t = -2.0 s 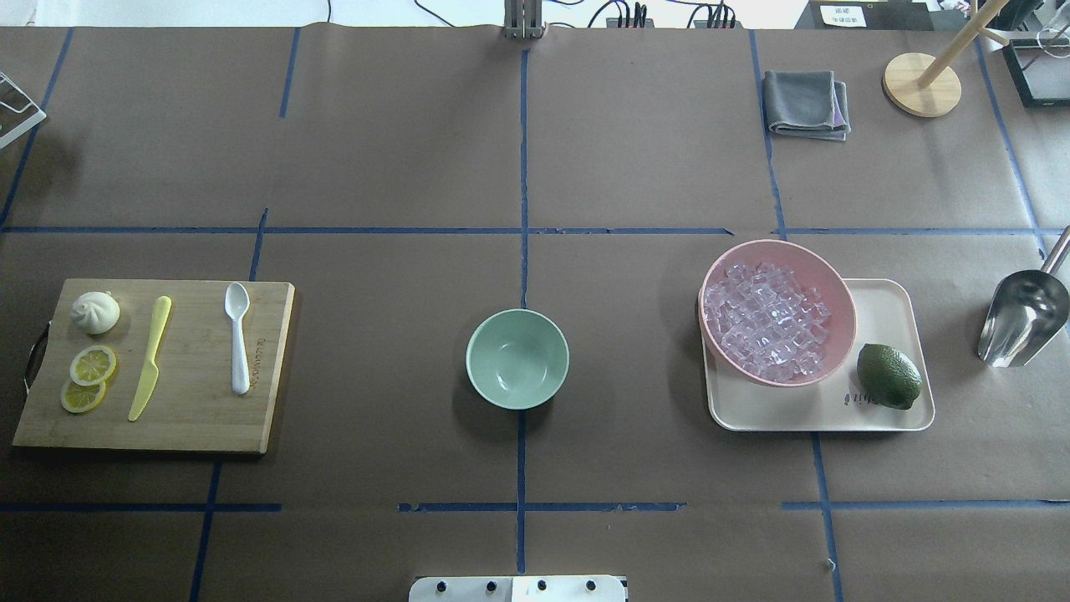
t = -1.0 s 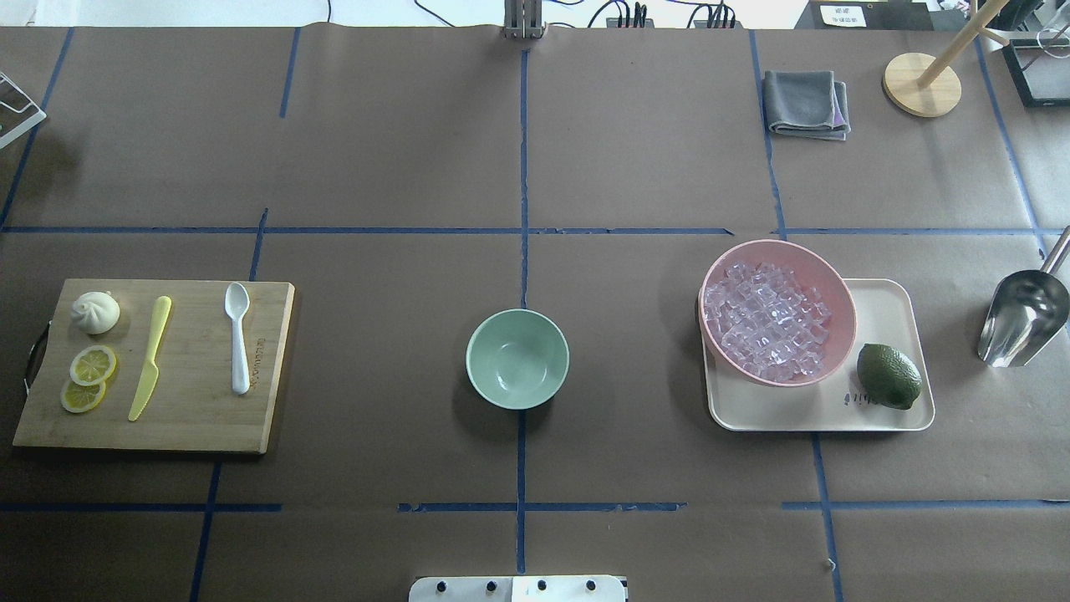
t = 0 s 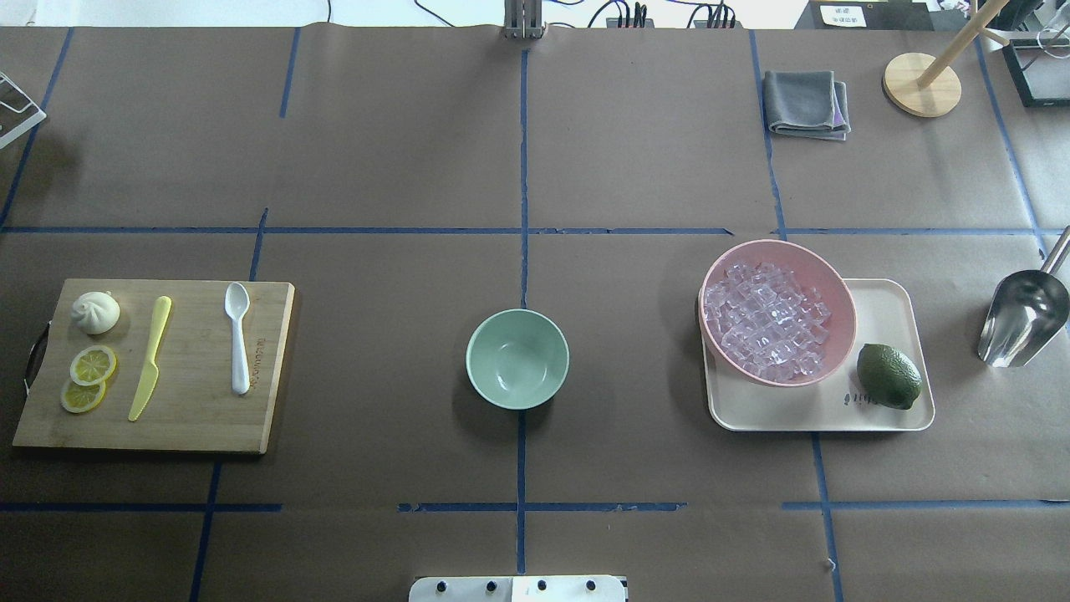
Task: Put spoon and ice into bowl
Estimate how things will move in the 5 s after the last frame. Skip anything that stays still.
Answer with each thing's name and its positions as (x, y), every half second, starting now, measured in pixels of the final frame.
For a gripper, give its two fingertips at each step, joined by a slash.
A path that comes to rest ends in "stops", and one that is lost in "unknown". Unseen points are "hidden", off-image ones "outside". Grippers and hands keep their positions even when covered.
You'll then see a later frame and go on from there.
white plastic spoon: (237, 336) (237, 336) (237, 336) (237, 336) (237, 336) (237, 336) (237, 336) (237, 336) (237, 336) (247, 336) (280, 334)
robot's left gripper: outside outside outside/(16, 222) (54, 275)/(130, 262) (157, 314)/(227, 299) (186, 325)/(252, 312) (203, 330)/(265, 316) (206, 332)/(259, 321) (217, 331)/(251, 324) (231, 329)/(241, 326) (236, 335)/(247, 332)

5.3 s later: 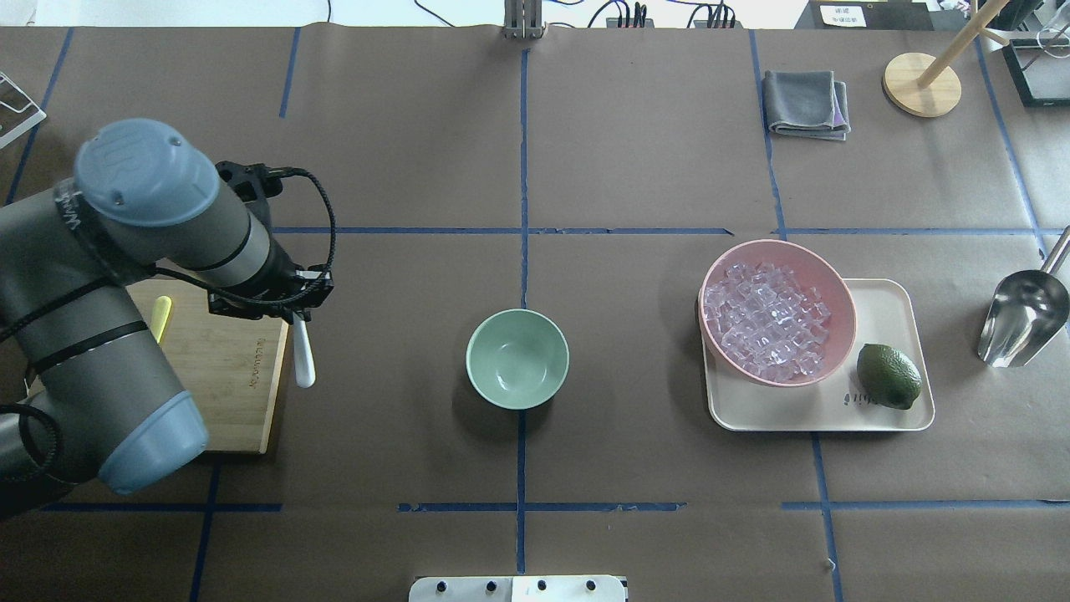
white plastic spoon: (301, 333) (381, 347) (461, 361) (524, 377) stops
robot's left gripper: (292, 318)/(303, 316) (429, 336)/(440, 335) (512, 352)/(522, 351) (511, 353)/(526, 352) (468, 356)/(534, 351) (408, 316)/(480, 318) (288, 280)/(364, 289) (201, 254)/(279, 267) (109, 233)/(187, 251) (79, 223)/(159, 242) (70, 222)/(150, 240)
robot's right gripper: outside outside outside outside (1023, 205)/outside (906, 205)/(973, 215) (781, 242)/(851, 247) (757, 279)/(824, 274) (759, 297)/(823, 284) (760, 316)/(812, 303) (766, 319)/(803, 309)

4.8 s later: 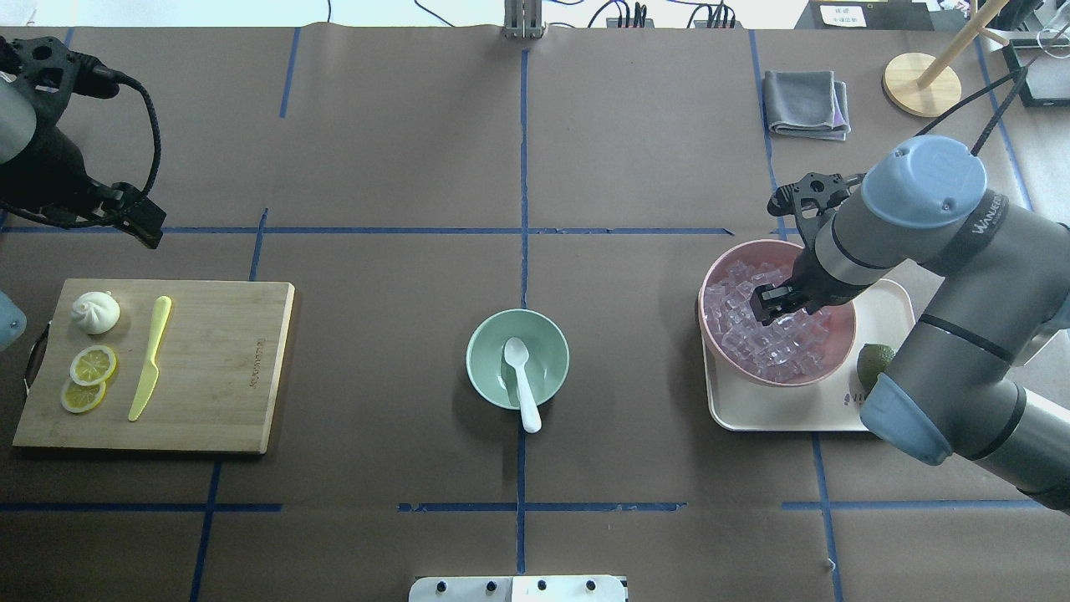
clear ice cube: (771, 316) (771, 316) (775, 307) (748, 286) (666, 308) hidden hidden (503, 368) stops
robot's left gripper: (73, 222)/(153, 240) (67, 224)/(147, 242) (62, 223)/(143, 241) outside/(62, 234) outside outside outside outside outside outside outside
robot's right gripper: (763, 318)/(807, 307) (769, 318)/(799, 310) (775, 310)/(791, 306) (747, 290)/(765, 286) (633, 320)/(652, 319) (559, 350)/(578, 349) (517, 341)/(535, 340) (496, 337)/(547, 335) (541, 296)/(613, 295) (683, 238)/(755, 230) (890, 191)/(958, 172)

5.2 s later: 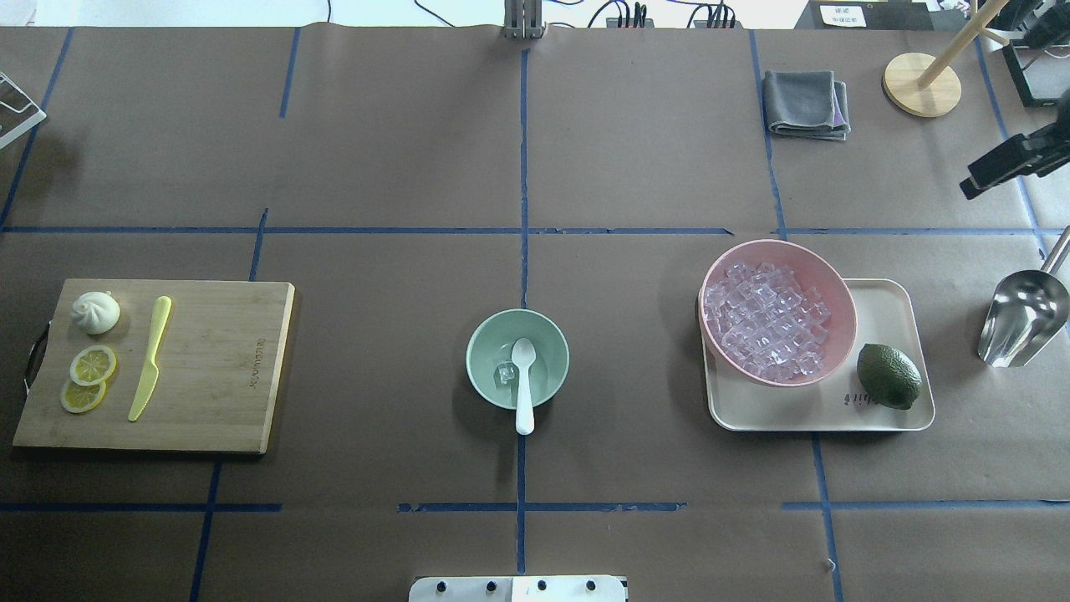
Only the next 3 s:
robot's right gripper: (966, 191)/(1033, 171) outside outside outside outside stops

